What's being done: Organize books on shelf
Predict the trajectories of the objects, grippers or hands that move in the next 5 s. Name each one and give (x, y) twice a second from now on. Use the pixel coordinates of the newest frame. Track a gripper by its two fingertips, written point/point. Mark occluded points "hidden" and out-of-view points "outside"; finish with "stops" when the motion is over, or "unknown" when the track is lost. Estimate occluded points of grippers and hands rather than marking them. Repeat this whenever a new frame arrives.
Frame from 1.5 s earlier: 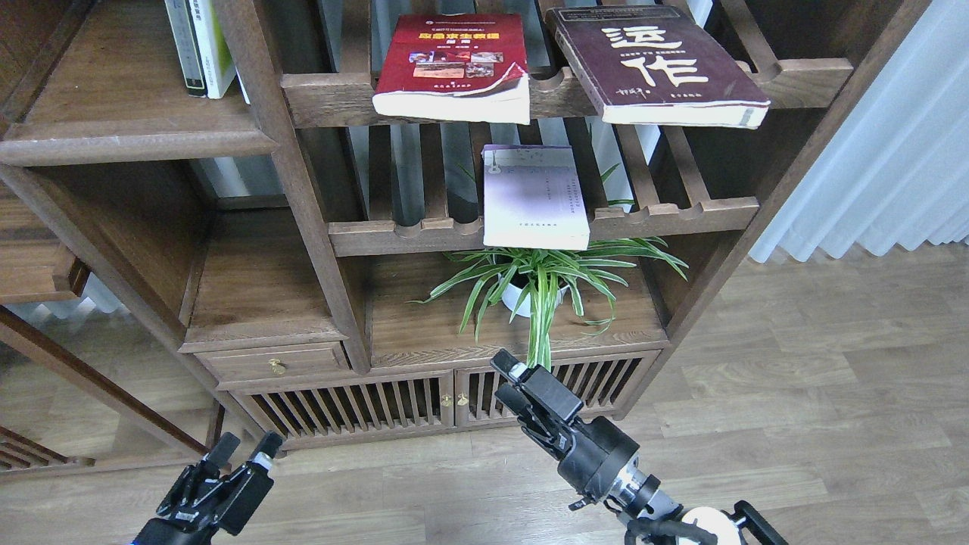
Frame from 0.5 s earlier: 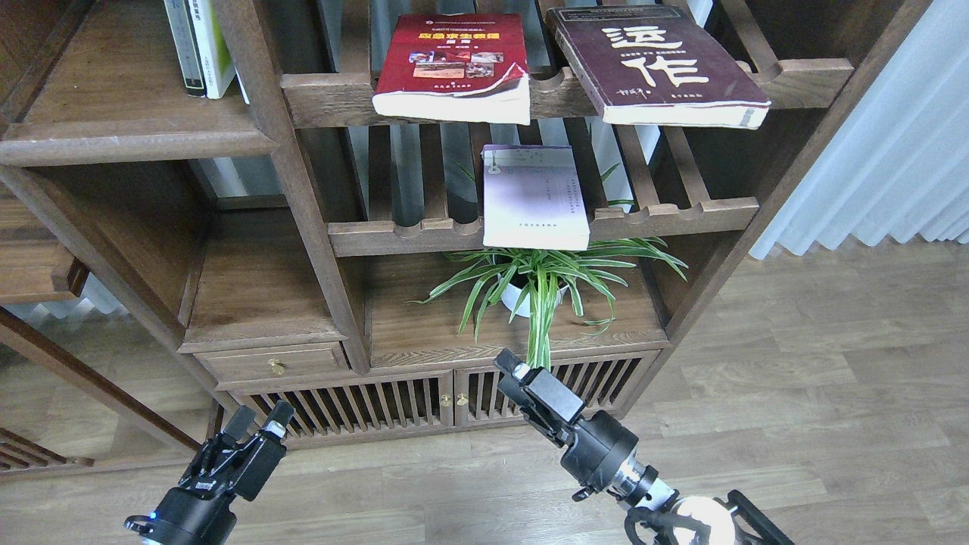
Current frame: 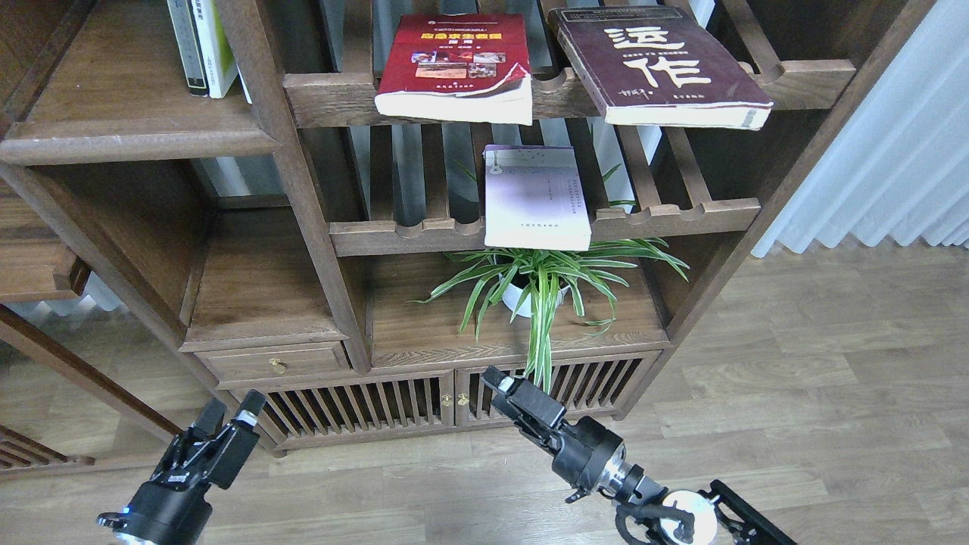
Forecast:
pale lavender book: (535, 197) (535, 197) (535, 197) (535, 197) (535, 197) (511, 195) (451, 292) (419, 470) (411, 477) (425, 442) (450, 407)
robot's left gripper: (222, 370)/(278, 410) (170, 365)/(234, 399) (171, 371)/(234, 404) (173, 371)/(236, 404) (162, 370)/(227, 402) (167, 380)/(230, 412) (162, 407)/(227, 435) (179, 415)/(240, 449) (279, 413)/(333, 454) (217, 349)/(278, 383) (170, 337)/(232, 370)
robot's right gripper: (508, 359)/(466, 411) (520, 290)/(472, 334) (533, 239)/(483, 271) (543, 227)/(500, 249) (537, 237)/(530, 240) (526, 233)/(524, 234) (456, 353)/(454, 354) (434, 509)/(432, 513) (438, 519)/(436, 523) (458, 463)/(455, 466) (475, 433)/(472, 436)

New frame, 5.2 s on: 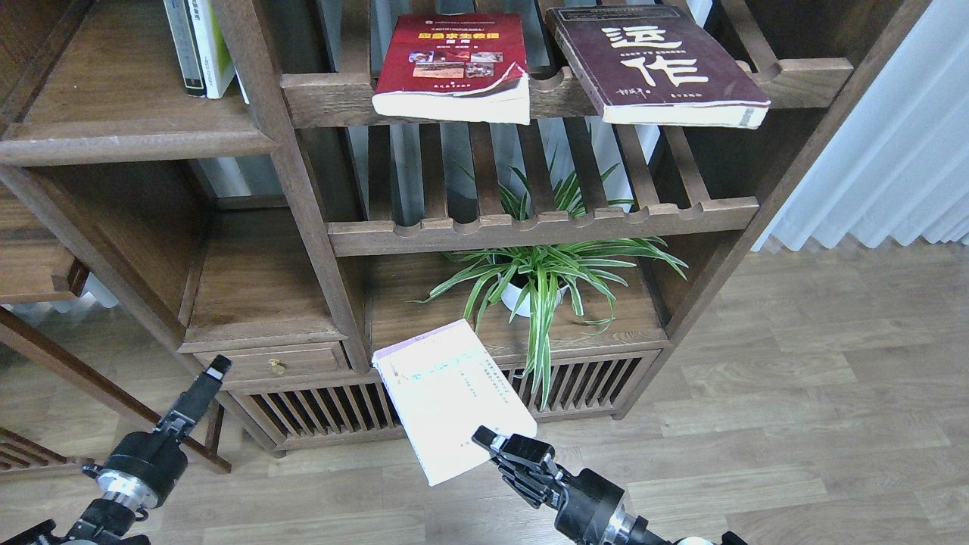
pale lavender book: (454, 401) (453, 390) (451, 375) (440, 358) (414, 381) (403, 396) (404, 401) (409, 401) (414, 401) (417, 406) (407, 409)
robot's left gripper: (194, 350)/(249, 388) (214, 279)/(274, 319) (281, 309)/(347, 323) (289, 348)/(351, 376) (321, 366)/(379, 399) (327, 341)/(387, 368) (344, 346)/(402, 374) (349, 348)/(405, 378) (366, 343)/(406, 366) (391, 344)/(397, 348) (379, 379)/(379, 379)
robot's right gripper: (474, 433)/(472, 436) (470, 427)/(468, 430) (470, 412)/(467, 416) (464, 392)/(460, 396) (431, 416)/(428, 420) (423, 437)/(420, 442) (422, 440)/(419, 445) (421, 443)/(418, 448) (422, 448)/(419, 452) (422, 449)/(420, 454) (430, 443)/(426, 449)

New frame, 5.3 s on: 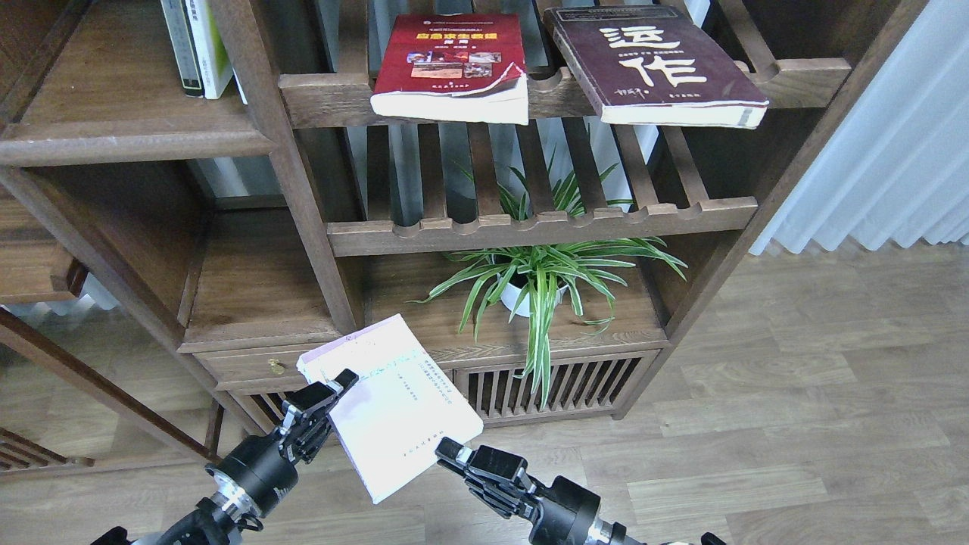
pale lavender book: (389, 407) (348, 377) (220, 208) (93, 63) (85, 25) (97, 2) (127, 7) (149, 12) (154, 7) (165, 12) (150, 25)
robot's left gripper: (360, 373)/(360, 373) (320, 337)/(320, 337) (190, 189)/(190, 190) outside outside outside outside outside outside outside outside
robot's right gripper: (445, 431)/(428, 458) (469, 421)/(431, 480) (473, 431)/(436, 489) (478, 439)/(442, 496) (478, 436)/(442, 493) (478, 435)/(442, 491) (531, 328)/(482, 365) (563, 272)/(509, 304) (562, 266)/(507, 298) (563, 259)/(508, 291) (562, 256)/(507, 288)

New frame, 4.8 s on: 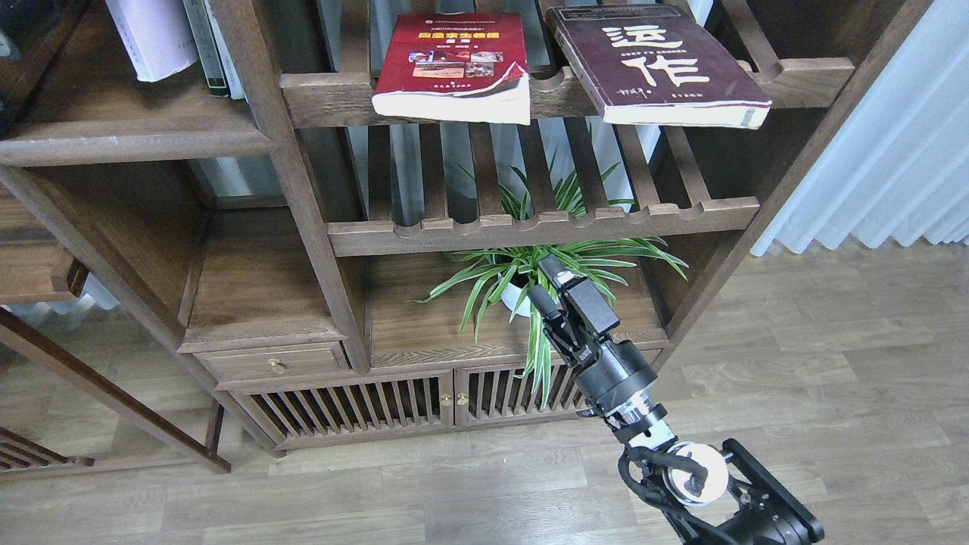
pale lavender book: (151, 18) (148, 35) (143, 37) (138, 39) (122, 43) (109, 62) (104, 73) stops
maroon book with large white characters: (660, 65) (660, 65) (660, 65) (660, 65) (660, 65) (660, 65) (660, 65) (660, 65) (664, 52) (682, 67) (636, 220)
robot's left gripper: outside outside outside outside outside/(72, 0) (105, 34)/(186, 100) (234, 210)/(283, 263) (243, 240)/(292, 291) (217, 236)/(272, 286) (166, 214)/(229, 263) (203, 282)/(260, 319)
robot's right gripper: (562, 256)/(507, 288) (563, 255)/(507, 287) (563, 255)/(507, 287) (563, 256)/(507, 289) (563, 256)/(507, 289) (567, 228)/(509, 261) (636, 156)/(569, 182) (704, 81)/(626, 106) (713, 42)/(658, 56) (714, 95)/(714, 95) (689, 319)/(689, 319)

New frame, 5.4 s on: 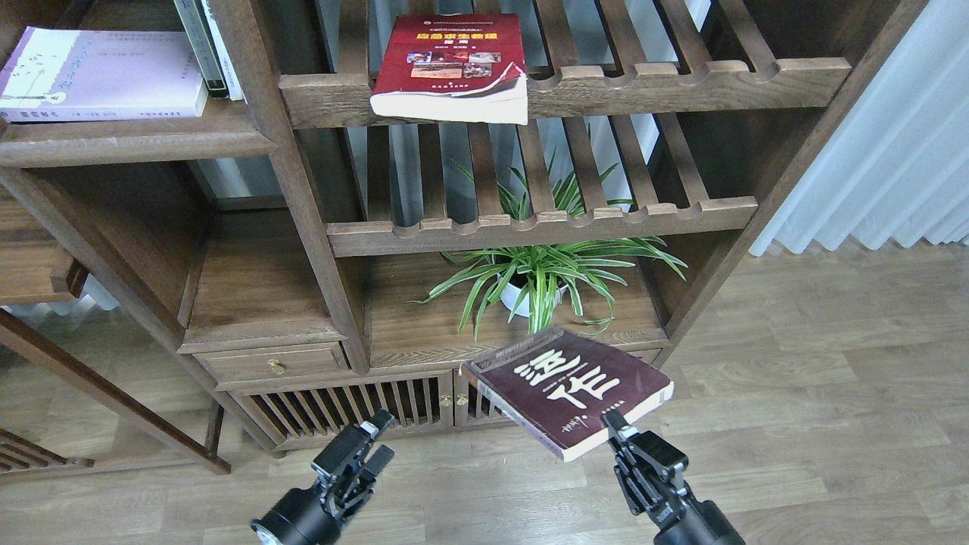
maroon book with large white characters: (568, 391) (502, 427) (462, 455) (382, 376) (228, 182) (88, 42) (51, 17) (73, 4) (107, 0) (162, 3) (171, 18)
robot's left gripper: (364, 402)/(411, 440) (419, 431)/(469, 467) (439, 439)/(442, 441) (385, 367)/(385, 367) (175, 42)/(175, 42) outside outside outside outside outside outside
robot's right gripper: (612, 417)/(612, 417) (539, 433)/(539, 433) (498, 485)/(498, 485) (517, 461)/(472, 505) (530, 451)/(486, 495) (540, 438)/(495, 479) (542, 436)/(497, 476) (538, 420)/(492, 459) (547, 392)/(499, 427) (548, 388)/(501, 423) (573, 346)/(524, 377)

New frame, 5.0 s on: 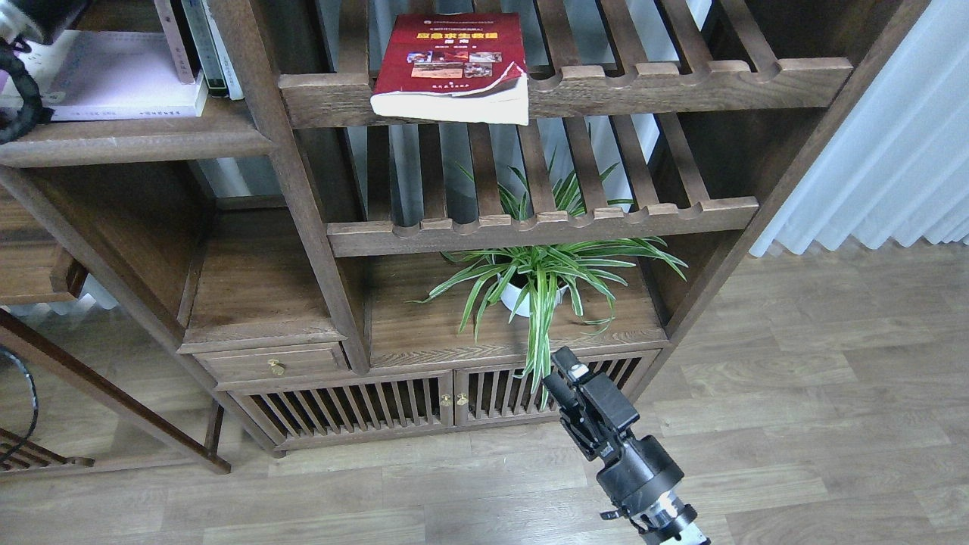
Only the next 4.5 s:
maroon book with large white characters: (171, 18) (136, 26) (95, 29) (76, 26) (58, 23) stops
green and black book: (209, 33) (203, 31) (175, 24) (153, 23) (130, 23) (137, 57) (142, 76) stops
robot's left gripper: outside outside outside/(139, 29) outside/(128, 44) (68, 38)/(149, 114) (91, 138)/(158, 204) (190, 285)/(237, 341) (188, 340)/(233, 394) (191, 353)/(235, 405) (197, 353)/(241, 406)
robot's right gripper: (573, 346)/(524, 377) (567, 312)/(518, 344) (561, 311)/(511, 345) (561, 311)/(511, 345) (562, 313)/(512, 346) (562, 314)/(513, 347) (508, 319)/(463, 365) (436, 223)/(389, 284) (432, 128)/(380, 181) (442, 78)/(389, 128)

